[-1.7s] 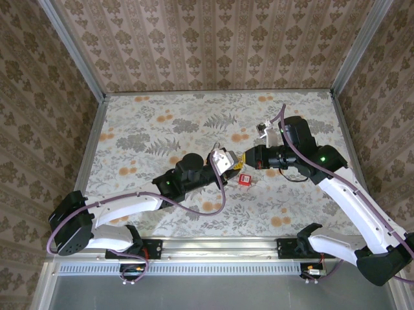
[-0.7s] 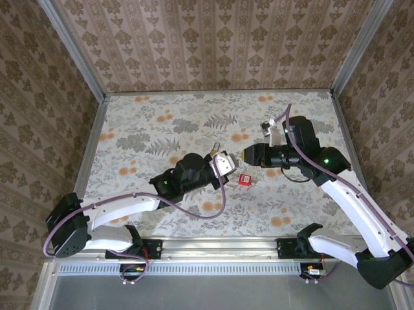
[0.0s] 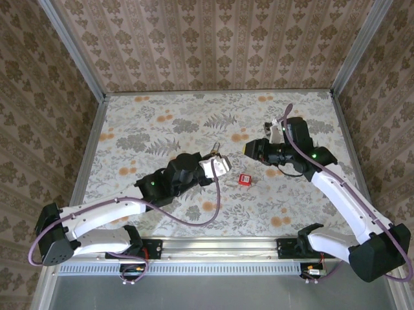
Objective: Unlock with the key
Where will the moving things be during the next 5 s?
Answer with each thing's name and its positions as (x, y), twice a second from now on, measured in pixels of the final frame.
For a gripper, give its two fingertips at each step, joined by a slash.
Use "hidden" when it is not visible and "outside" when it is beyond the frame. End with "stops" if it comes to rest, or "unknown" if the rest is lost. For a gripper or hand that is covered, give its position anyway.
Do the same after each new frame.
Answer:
small silver key: hidden (226, 152) (229, 151) (232, 152) (235, 153) (236, 154) stops
robot's left gripper: (219, 157)/(220, 157) (218, 151)/(218, 151) (224, 148)/(224, 149) (226, 148)/(226, 148) (231, 153)/(231, 153) (232, 151)/(232, 152) (233, 151)/(233, 151) (234, 150)/(234, 150) stops
robot's right gripper: (243, 151)/(248, 153) (248, 144)/(249, 145) (245, 145)/(247, 145) (241, 150)/(243, 149) (239, 152)/(241, 153) stops

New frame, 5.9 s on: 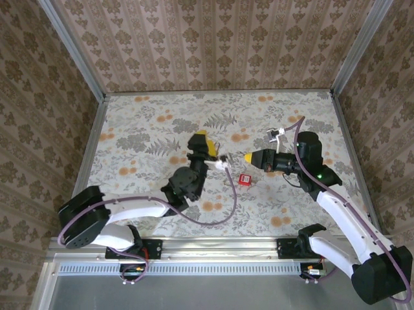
brass padlock: (215, 149) (215, 149) (215, 149) (214, 150) (205, 157) (202, 161) (205, 160) (204, 161) (202, 163) (199, 160) (199, 160)
small silver key: (243, 156) (247, 160) stops
robot's left gripper: (204, 132)/(210, 141) (202, 121)/(212, 131) (208, 142)/(218, 152) (207, 140)/(218, 149) (197, 141)/(208, 149) (182, 149)/(193, 157) (192, 140)/(205, 147) (195, 148)/(209, 154) (192, 154)/(205, 160) (190, 156)/(202, 162) (199, 151)/(210, 160)
robot's right gripper: (245, 157)/(246, 157) (249, 162)/(249, 162) stops

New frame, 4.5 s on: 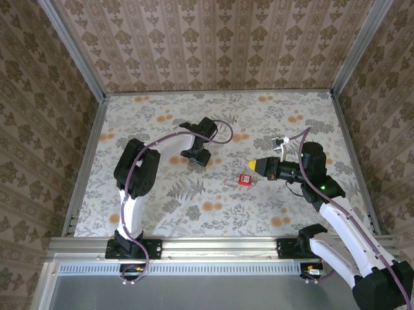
small silver key: (247, 161) (248, 162) (248, 163) (248, 163) (248, 163) (248, 163) (248, 163) (246, 164) (243, 167) (239, 169) (233, 173)
robot's left gripper: (190, 156)/(202, 162) (199, 152)/(210, 160) (199, 155)/(209, 164) (199, 152)/(208, 160) (198, 157)/(205, 163) (199, 157)/(206, 163) (200, 158)/(204, 162) (198, 159)/(202, 162) (198, 158)/(202, 162) (200, 157)/(204, 163) (208, 167)/(210, 174)
robot's right gripper: (249, 163)/(250, 163) (250, 164)/(250, 164) (250, 165)/(250, 165) (250, 165)/(251, 165) (251, 165)/(251, 165) (251, 165)/(251, 165) (251, 165)/(251, 165) (251, 165)/(251, 165) (249, 168)/(249, 168) (243, 173)/(243, 173) (236, 176)/(236, 176)

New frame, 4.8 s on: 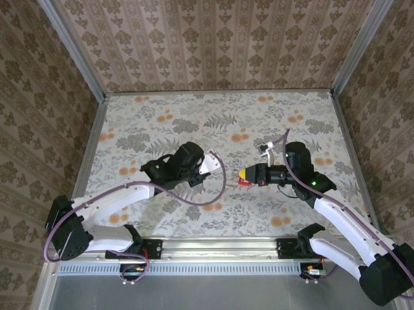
small silver key: (237, 171) (230, 175) (226, 176) (225, 175) (224, 173) (223, 173) stops
robot's left gripper: (204, 162)/(207, 169) (209, 170)/(211, 177) stops
robot's right gripper: (240, 173)/(240, 173) (233, 176)/(233, 176) (228, 180)/(228, 180) (226, 180)/(226, 180) (224, 178)/(224, 178) (223, 178)/(223, 178) (221, 177)/(221, 177) (221, 178)/(221, 178) stops

